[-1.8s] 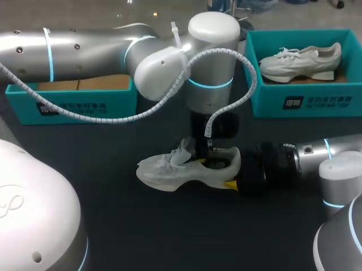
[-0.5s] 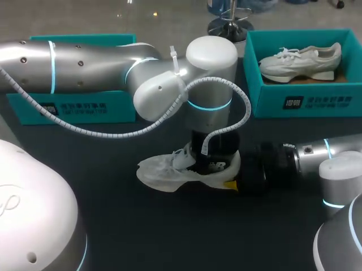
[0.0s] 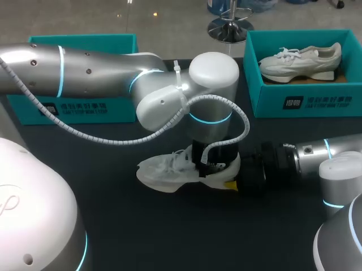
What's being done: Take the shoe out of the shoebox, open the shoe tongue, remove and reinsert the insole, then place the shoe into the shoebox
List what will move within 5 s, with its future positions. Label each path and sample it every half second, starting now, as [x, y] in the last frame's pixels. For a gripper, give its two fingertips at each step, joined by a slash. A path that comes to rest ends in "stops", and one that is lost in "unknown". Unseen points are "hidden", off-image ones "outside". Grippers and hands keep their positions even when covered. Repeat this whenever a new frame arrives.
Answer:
black and blue insole: [193, 169] [193, 169] [196, 167] [198, 165] [200, 164] [205, 163] [210, 162] [214, 159] [235, 132] [222, 65] [175, 47]
robot's left gripper: [201, 173]/[201, 180] [201, 175]/[201, 176] [201, 166]/[201, 167] [196, 159]/[196, 160] [205, 164]/[205, 165] [217, 164]/[216, 168] [214, 156]/[214, 172] [220, 162]/[220, 163] [240, 127]/[240, 128] [223, 56]/[223, 57] [168, 27]/[168, 27]

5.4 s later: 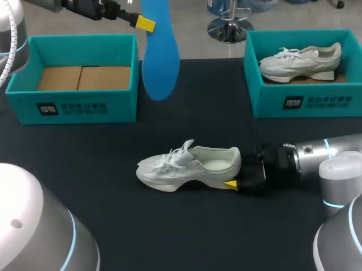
robot's right gripper: [224, 184]/[223, 162] [225, 183]/[224, 160] [242, 176]/[243, 152] [249, 166]/[249, 141] [246, 165]/[246, 140] [248, 167]/[249, 142] [248, 167]/[249, 142] [238, 159]/[240, 135] [220, 151]/[222, 129] [211, 161]/[213, 140] [212, 162]/[212, 153]

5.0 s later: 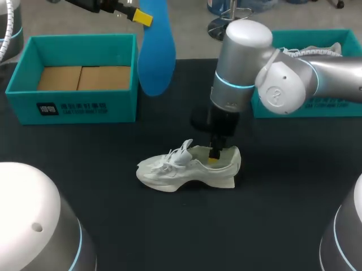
white sneaker: [189, 168] [192, 166] [204, 150] [206, 150] [220, 145] [218, 145] [214, 146] [211, 146] [211, 150] [215, 161] [220, 172]
robot's right gripper: [212, 162]/[212, 153] [215, 154]/[215, 153] [227, 135]/[227, 134] [228, 134]/[228, 133] [246, 135]/[246, 134] [243, 151]/[244, 150] [237, 146]/[238, 146] [227, 156]/[228, 156] [229, 162]/[231, 162] [235, 181]/[237, 181] [231, 183]/[239, 185]

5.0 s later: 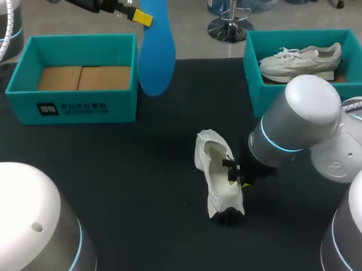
black and blue insole: [156, 42] [156, 42] [156, 42] [156, 42] [156, 42] [156, 42] [156, 42] [156, 42] [154, 45] [142, 60] [130, 74]
robot's left gripper: [150, 23]/[150, 22] [150, 23]/[150, 22] [150, 22]/[150, 22] [150, 22]/[150, 22] [150, 23]/[150, 22] [150, 23]/[150, 22] [150, 22]/[150, 22] [150, 23]/[150, 22] [151, 22]/[150, 22] [135, 48]/[135, 49] [123, 74]/[122, 75]
robot's right gripper: [231, 183]/[239, 185] [210, 147]/[238, 155] [204, 112]/[224, 127] [200, 100]/[211, 119] [199, 100]/[211, 119] [206, 96]/[212, 125] [203, 86]/[208, 118] stops

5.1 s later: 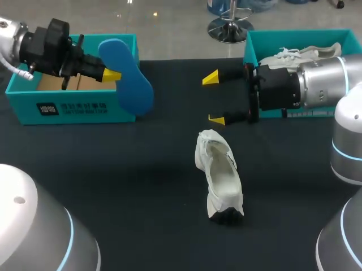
black and blue insole: [127, 77] [127, 77] [126, 76] [130, 80] [152, 101] [170, 109] [179, 110] [188, 112] [194, 117] [203, 125] [197, 126]
robot's left gripper: [120, 75]/[120, 76] [119, 76]/[119, 78] [116, 68]/[116, 70] [123, 78]/[123, 79] [142, 98]/[142, 100] [169, 109]/[168, 111] [182, 108]/[182, 110] [178, 116]/[178, 117] [171, 97]/[167, 108] [154, 57]/[137, 87] [169, 47]/[139, 67]
robot's right gripper: [203, 84]/[208, 116] [203, 84]/[208, 116] [202, 84]/[208, 115] [202, 84]/[208, 115] [202, 84]/[208, 115] [202, 84]/[208, 115] [203, 90]/[207, 110] [205, 99]/[205, 101] [208, 100]/[209, 101] [215, 104]/[215, 105] [208, 104]/[208, 105]

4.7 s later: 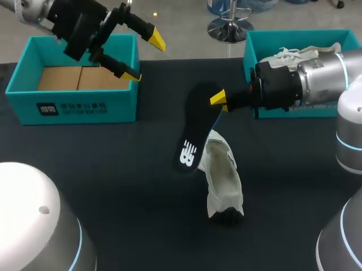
robot's left gripper: [162, 49]/[141, 76] [171, 50]/[137, 65] [177, 57]/[139, 68] [201, 58]/[162, 68] [203, 53]/[164, 64] [173, 64]/[139, 82] [149, 73]/[125, 97] [145, 73]/[128, 99] [134, 84]/[128, 108] [159, 96]/[153, 123] [184, 94]/[179, 123]

